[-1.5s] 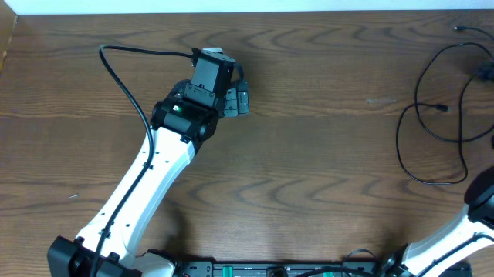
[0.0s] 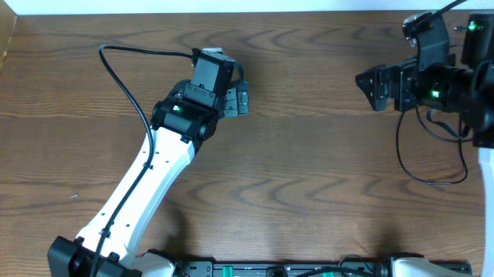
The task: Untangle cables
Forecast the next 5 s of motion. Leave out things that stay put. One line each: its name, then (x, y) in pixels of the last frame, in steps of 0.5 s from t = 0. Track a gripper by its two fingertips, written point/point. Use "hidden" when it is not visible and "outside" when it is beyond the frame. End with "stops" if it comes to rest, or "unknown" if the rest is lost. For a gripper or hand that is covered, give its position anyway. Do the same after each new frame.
robot's left gripper: (196, 91)/(238, 91) (196, 91)/(238, 91) (196, 91)/(238, 91) (196, 91)/(238, 91) (196, 91)/(238, 91) (196, 91)/(238, 91) (192, 93)/(234, 95) (187, 99)/(229, 101) (157, 107)/(199, 101) (123, 147)/(162, 135) (119, 159)/(157, 146)
robot's right gripper: (356, 77)/(400, 64) (355, 101)/(401, 83) (351, 147)/(396, 131) (347, 161)/(390, 145) (344, 166)/(384, 150) stops

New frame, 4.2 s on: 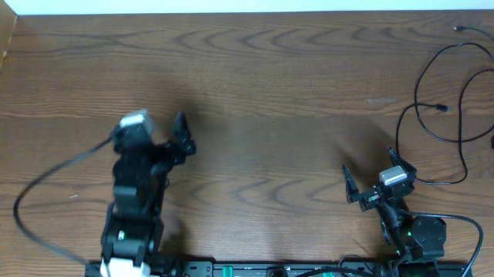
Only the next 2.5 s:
robot's left gripper: (142, 122)/(183, 114) (117, 153)/(156, 141) (121, 160)/(158, 148) (124, 165)/(161, 152) stops

